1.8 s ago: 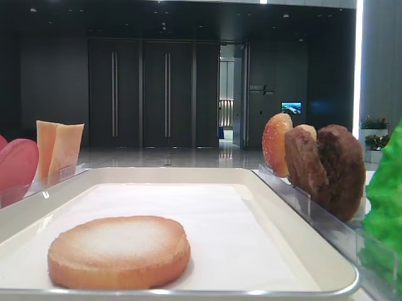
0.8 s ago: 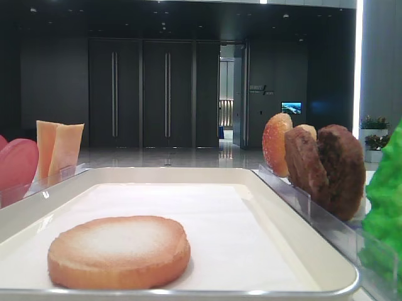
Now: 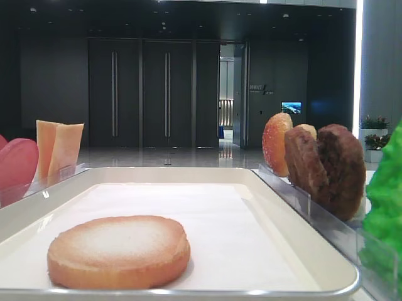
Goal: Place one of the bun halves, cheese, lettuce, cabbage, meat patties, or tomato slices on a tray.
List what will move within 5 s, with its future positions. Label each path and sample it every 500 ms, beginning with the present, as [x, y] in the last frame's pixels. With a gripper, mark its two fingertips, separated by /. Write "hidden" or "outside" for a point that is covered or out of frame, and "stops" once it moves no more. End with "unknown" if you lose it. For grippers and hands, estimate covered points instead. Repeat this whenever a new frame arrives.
green lettuce leaf: [394, 189] [394, 189] [394, 189] [394, 189] [394, 189] [394, 189] [394, 189] [394, 189] [396, 176] [393, 127] [391, 91]

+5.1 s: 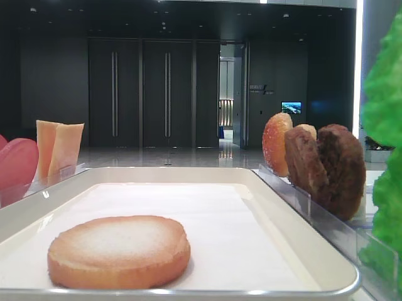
green lettuce leaf: [391, 83] [238, 11] [177, 60] [116, 109] [86, 139] [52, 147] [65, 173] [82, 207] [107, 209] [116, 219] [125, 229]
toasted bun half: [119, 253] [119, 253] [119, 253] [119, 253] [119, 253] [119, 253] [119, 253] [123, 252] [131, 252] stops
robot's right gripper: outside outside [172, 6]/[174, 8] [115, 66]/[116, 68] [107, 102]/[108, 104] [87, 104]/[89, 105] [98, 131]/[100, 132] [123, 157]/[125, 158] [150, 165]/[152, 167] [133, 154]/[183, 187] [145, 143]/[208, 175]

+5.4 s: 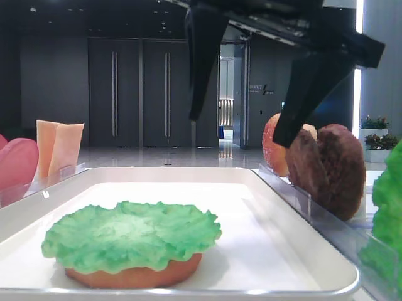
robot's right gripper: [198, 130]/[264, 148] [246, 51]/[307, 63] [378, 17]/outside outside outside stops

